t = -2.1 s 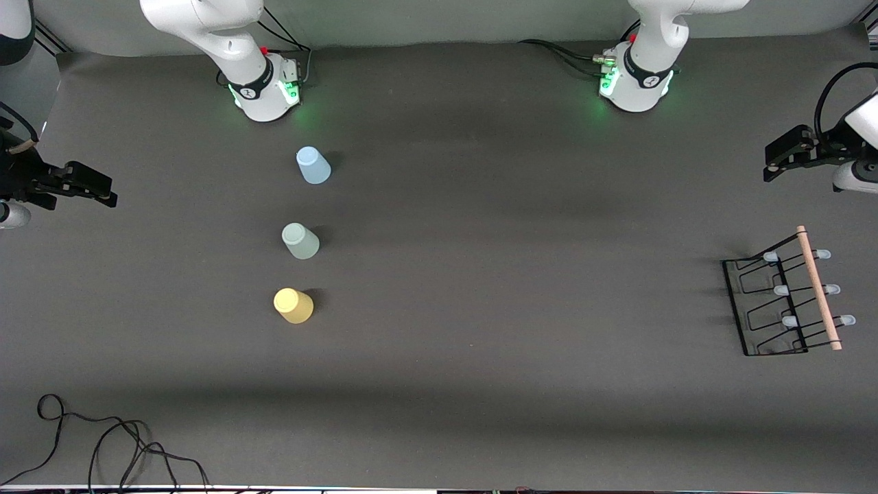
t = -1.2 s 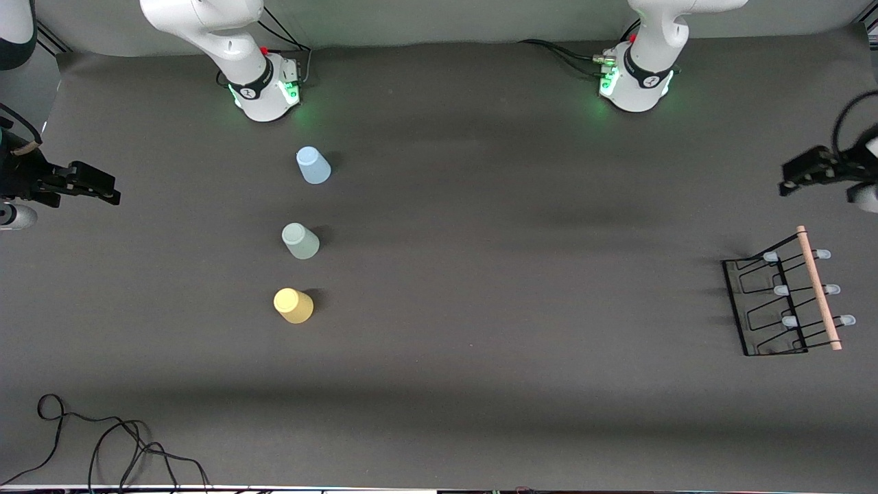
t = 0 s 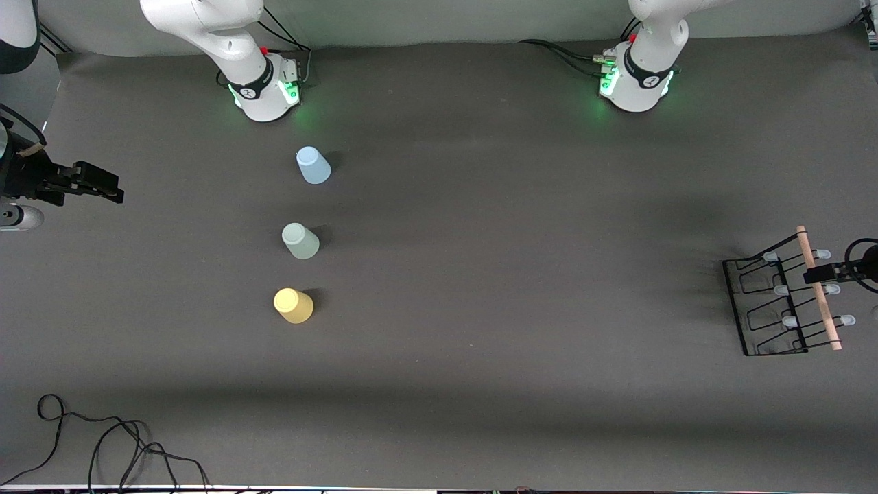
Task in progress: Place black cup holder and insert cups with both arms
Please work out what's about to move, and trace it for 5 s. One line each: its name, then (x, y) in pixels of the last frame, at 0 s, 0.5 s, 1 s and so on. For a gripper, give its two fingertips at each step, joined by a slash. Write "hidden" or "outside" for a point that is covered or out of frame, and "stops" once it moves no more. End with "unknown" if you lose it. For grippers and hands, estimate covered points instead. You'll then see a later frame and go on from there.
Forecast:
black wire cup holder with wooden handle: (783, 295) (783, 295) (751, 288) (715, 279) (633, 264) (524, 245) (446, 236) (423, 237) (407, 237) stops
robot's left gripper: (808, 278)/(851, 275) (793, 275)/(816, 274) (804, 273)/(812, 272) (757, 254)/(764, 255) (613, 237)/(621, 238) (513, 220)/(520, 221) (437, 211)/(444, 211) (402, 209)/(409, 209) (392, 210)/(399, 210) (378, 213)/(407, 214) (423, 222)/(470, 221)
robot's right gripper: (65, 200)/(120, 198) (65, 200)/(120, 198) (65, 200)/(120, 198) (65, 200)/(120, 198) (65, 200)/(120, 198) (65, 200)/(120, 198) (65, 200)/(120, 198) (65, 200)/(120, 198) (66, 200)/(121, 198) (131, 207)/(179, 212) (249, 215)/(286, 224)

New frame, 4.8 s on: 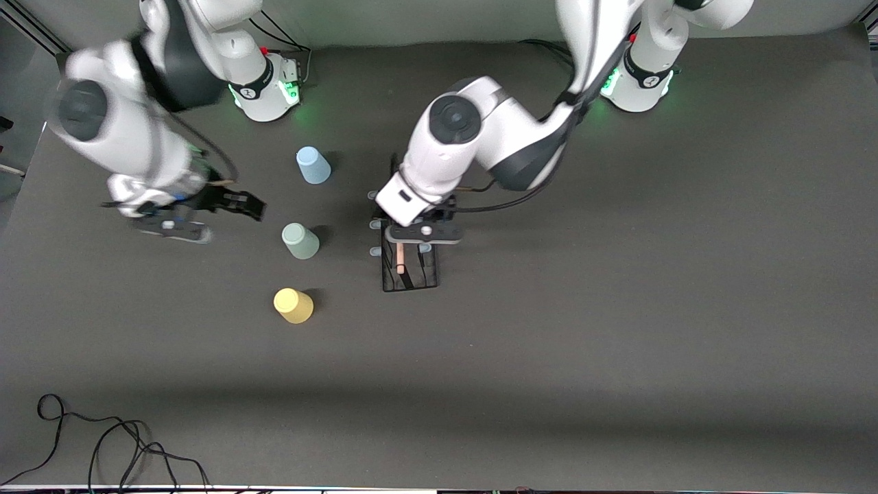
pale green cup: (300, 242) (300, 242) (300, 242) (297, 240) (294, 219) (339, 186) (357, 186) (368, 195) (376, 204) stops
robot's left gripper: (386, 222)/(429, 223) (507, 228)/(559, 226) (671, 219)/(726, 222) (765, 213)/(824, 216) (761, 213)/(820, 218) (753, 212)/(812, 218) (747, 212)/(806, 218) stops
robot's right gripper: (218, 209)/(259, 217) (265, 220)/(298, 228) (283, 228)/(314, 236) (288, 232)/(310, 238) (278, 205)/(302, 213) (337, 166)/(360, 175) (350, 172)/(372, 182) (365, 180)/(387, 192) (360, 182)/(391, 198) (288, 217)/(324, 230) (252, 261)/(286, 272)

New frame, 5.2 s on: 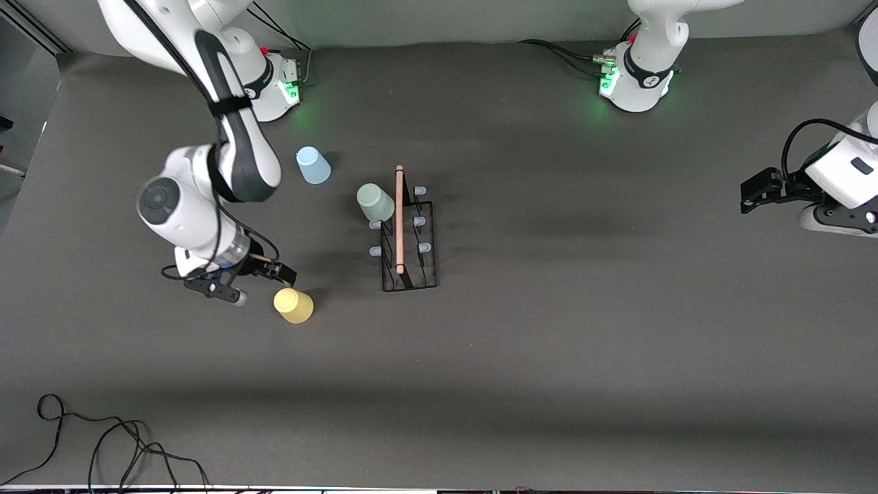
yellow cup: (294, 305) (294, 305) (295, 306) (297, 307) (312, 284) (348, 253) (373, 247) (376, 256) stops
robot's right gripper: (258, 272)/(291, 283) (264, 288)/(296, 300) (272, 298)/(304, 310) (279, 302)/(302, 310) (284, 284)/(307, 292) (346, 238)/(369, 249) (353, 240)/(377, 252) (354, 248)/(382, 261) (318, 234)/(355, 252) (189, 212)/(232, 224) (117, 197)/(166, 206)

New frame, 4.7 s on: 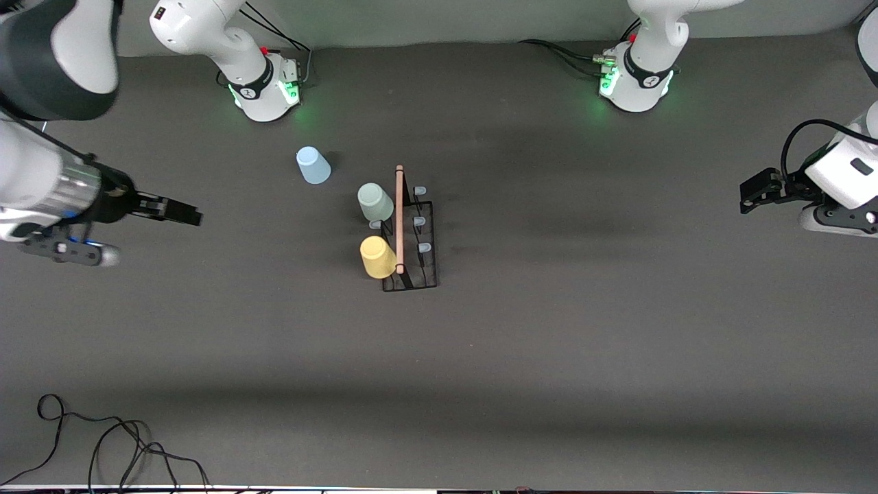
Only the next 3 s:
robot's right gripper: (153, 211)/(198, 219) (111, 194)/(161, 203) (108, 199)/(158, 207) (91, 194)/(142, 199) stops

